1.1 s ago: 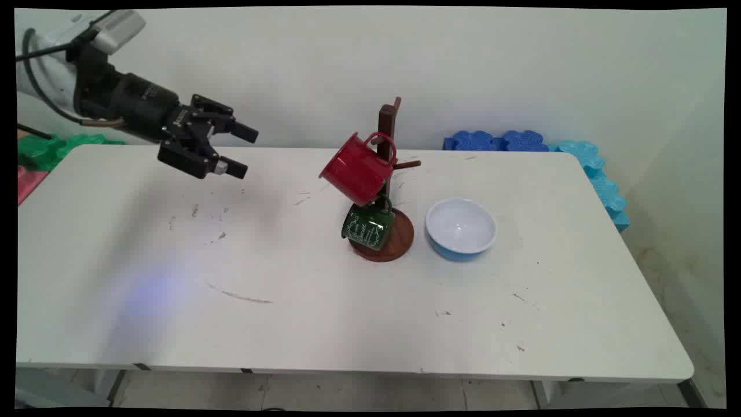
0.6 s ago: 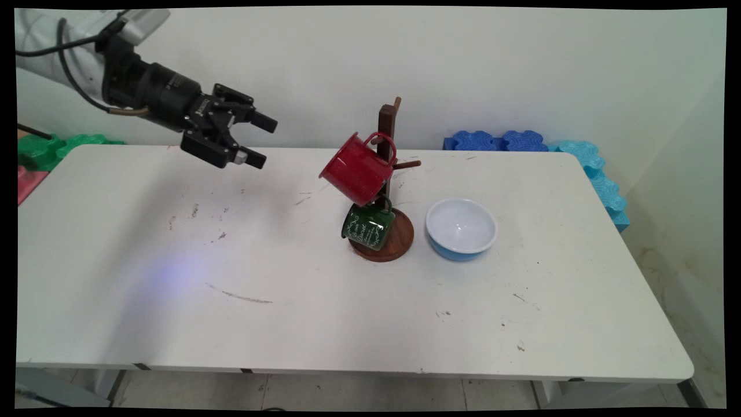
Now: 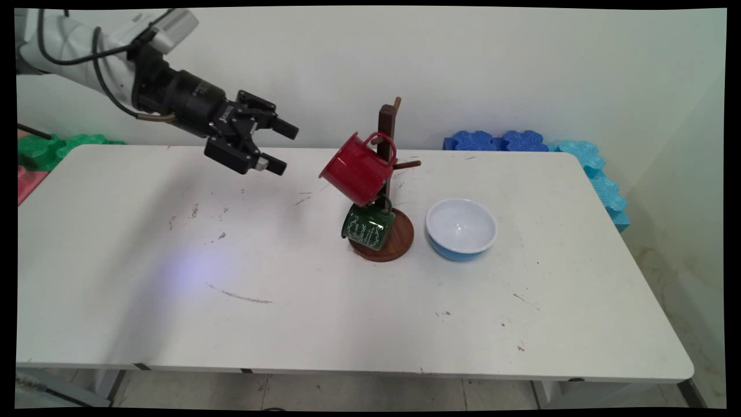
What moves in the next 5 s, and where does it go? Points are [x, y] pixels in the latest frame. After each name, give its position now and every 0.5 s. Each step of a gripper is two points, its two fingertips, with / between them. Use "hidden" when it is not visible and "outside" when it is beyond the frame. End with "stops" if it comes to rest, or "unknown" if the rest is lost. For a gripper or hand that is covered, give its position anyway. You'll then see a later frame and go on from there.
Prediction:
red mug: [359, 169] [359, 169] [359, 169] [359, 169] [359, 169] [360, 166] [361, 166] [361, 164] [358, 161] [355, 162] [344, 170]
black robot gripper: [296, 133]/[285, 169] [314, 137]/[302, 172] [326, 141]/[318, 175] [334, 149]/[327, 176] [343, 159]/[338, 172] [343, 163]/[341, 169] [344, 163]/[343, 169] [342, 161]/[340, 167] [339, 159]/[337, 166] [335, 160]/[333, 167] [322, 168]/[320, 176]

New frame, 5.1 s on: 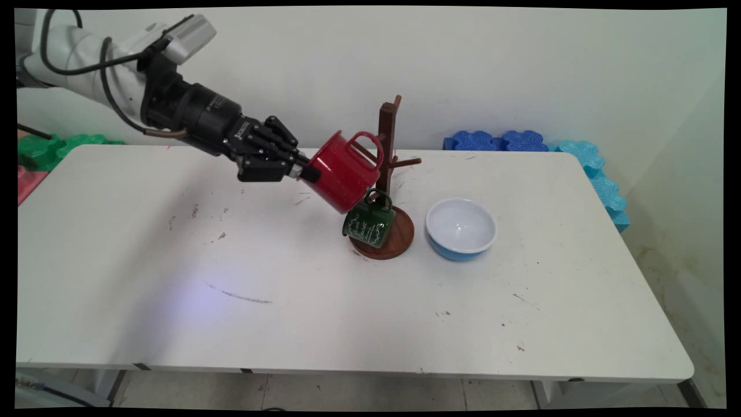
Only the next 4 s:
red mug: [343, 171] [323, 186] [301, 195] [283, 195] [276, 186] [277, 180] [281, 180] [284, 184] [288, 188]
black robot gripper: [321, 169]/[318, 177] [300, 184]/[297, 191] [280, 195]/[278, 202] [264, 198]/[261, 204] [259, 190]/[258, 196] [262, 184]/[261, 191] [268, 185]/[266, 192] [272, 188]/[270, 195] [276, 192]/[273, 199]

